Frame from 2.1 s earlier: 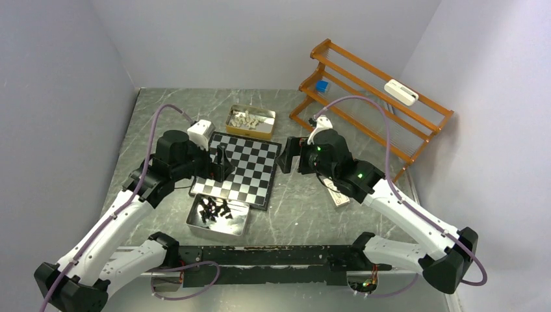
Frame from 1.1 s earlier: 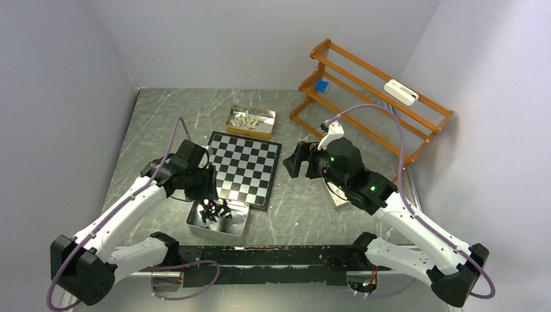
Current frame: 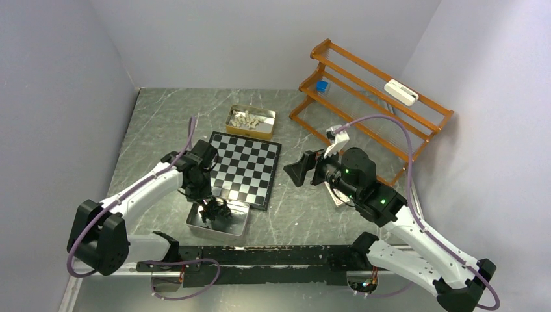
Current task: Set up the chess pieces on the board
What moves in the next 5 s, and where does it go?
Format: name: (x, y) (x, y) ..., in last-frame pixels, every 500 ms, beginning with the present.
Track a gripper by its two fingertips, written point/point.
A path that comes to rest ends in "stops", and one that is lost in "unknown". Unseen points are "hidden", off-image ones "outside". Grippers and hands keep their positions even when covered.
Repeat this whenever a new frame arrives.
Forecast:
robot's left gripper: (200, 202)/(207, 201) (201, 203)/(207, 202) (200, 203)/(206, 202) (201, 203)/(205, 202) (201, 204)/(207, 203) (203, 205)/(206, 205) (203, 200)/(205, 200) (216, 171)/(218, 171) (255, 173)/(257, 174) (263, 181)/(265, 182) (263, 184)/(264, 185)
robot's right gripper: (285, 167)/(306, 159) (287, 167)/(308, 158) (289, 169)/(310, 158) (291, 169)/(312, 159) (293, 169)/(314, 160) (294, 170)/(315, 161) (292, 171)/(313, 162) (291, 171)/(313, 163) (299, 170)/(321, 165) (302, 170)/(325, 166) (304, 170)/(326, 166)

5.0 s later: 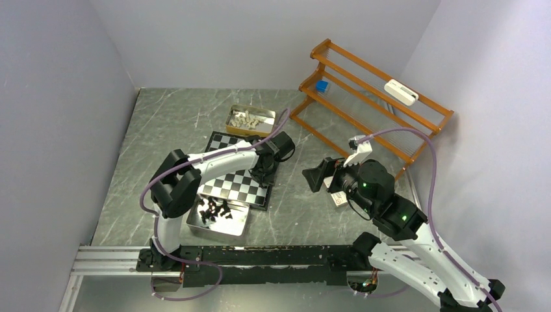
robot's left gripper: (263, 184)/(265, 185) (263, 182)/(265, 183) (261, 181)/(267, 183) (257, 172)/(272, 177) (197, 137)/(218, 133) (161, 153)/(189, 148) (124, 161)/(154, 148) (115, 168)/(145, 152) stops
robot's right gripper: (304, 170)/(327, 166) (304, 171)/(327, 166) (304, 171)/(327, 166) (299, 172)/(322, 168) (284, 174)/(298, 171) (242, 190)/(253, 186) (208, 196)/(218, 192) (194, 203)/(202, 197) stops

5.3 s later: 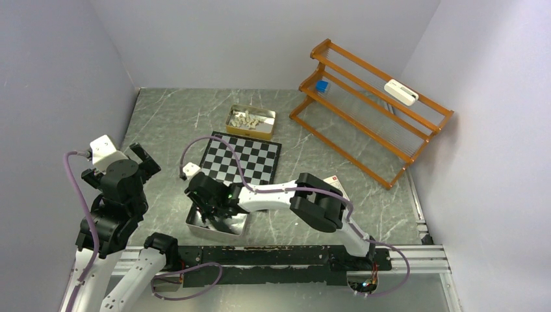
robot's left gripper: (114, 170)/(144, 153) (114, 170)/(144, 153) (115, 170)/(145, 153) (115, 170)/(145, 153) (116, 170)/(145, 153) (119, 167)/(150, 152) (129, 162)/(159, 151) stops
robot's right gripper: (196, 203)/(200, 198) (199, 202)/(202, 199) (198, 202)/(201, 198) (202, 200)/(203, 199) (202, 199)/(203, 198) (221, 189)/(222, 188) (256, 184)/(257, 183) (260, 188)/(261, 187) stops

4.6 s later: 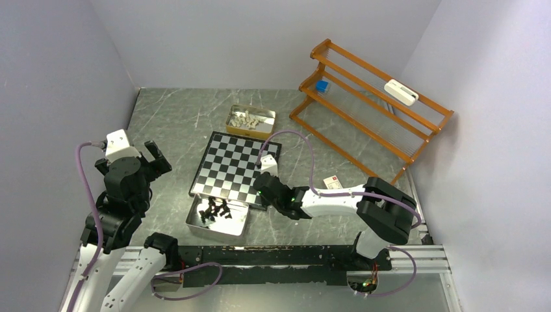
robot's left gripper: (129, 162)/(160, 150) (129, 162)/(160, 150) (129, 162)/(160, 150) (132, 161)/(162, 151) (130, 162)/(161, 151) (127, 163)/(157, 151) (126, 165)/(156, 152) (126, 165)/(156, 152) (126, 165)/(156, 152) (131, 162)/(161, 151) (158, 162)/(186, 156)
robot's right gripper: (261, 191)/(262, 190) (261, 190)/(262, 190) (259, 190)/(263, 189) (252, 184)/(259, 181) (232, 196)/(238, 193) (221, 215)/(226, 211) (223, 215)/(228, 211) (226, 215)/(229, 212) (228, 214)/(229, 213) (230, 213)/(231, 212) (237, 197)/(237, 197)

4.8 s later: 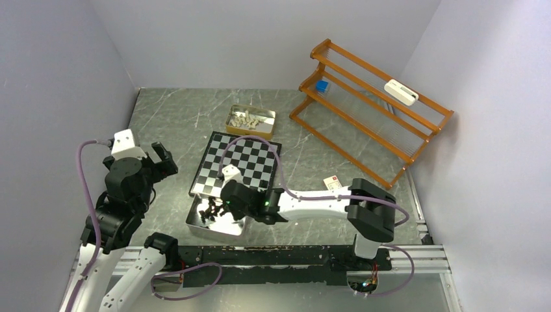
black chess piece: hidden hidden (238, 179) (235, 178) (235, 178) (235, 178) (235, 178) (235, 178) (239, 146) hidden hidden
robot's left gripper: (140, 160)/(170, 152) (185, 165)/(206, 164) (219, 173)/(226, 173) (230, 178)/(234, 178) (233, 175)/(236, 175) (233, 177)/(236, 176) (234, 177)/(235, 177) (234, 176)/(235, 176) (236, 143)/(238, 143) (262, 136)/(263, 137) (264, 136)/(265, 136)
robot's right gripper: (230, 208)/(230, 207) (243, 187)/(244, 186) (242, 180)/(243, 180) (240, 178)/(241, 178) (240, 179)/(241, 179) (240, 179)/(241, 179) (240, 180)/(241, 179) (238, 183)/(248, 181) (259, 187)/(279, 185) (278, 185)/(298, 182) (279, 185)/(300, 182)

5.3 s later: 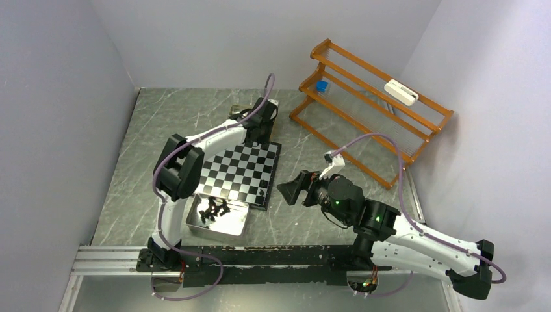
robot's left gripper: (266, 140)/(267, 141) (267, 144)/(268, 144) (266, 145)/(267, 145) (265, 143)/(268, 145) (265, 136)/(274, 140) (223, 112)/(247, 114) (180, 150)/(202, 142) (175, 161)/(197, 152) stops
robot's right gripper: (279, 185)/(300, 182) (280, 184)/(301, 182) (280, 185)/(301, 182) (280, 185)/(301, 182) (278, 186)/(300, 183) (263, 193)/(284, 189) (230, 205)/(242, 193) (220, 209)/(223, 195) (224, 213)/(222, 202) (225, 217)/(222, 207) (228, 216)/(225, 208)

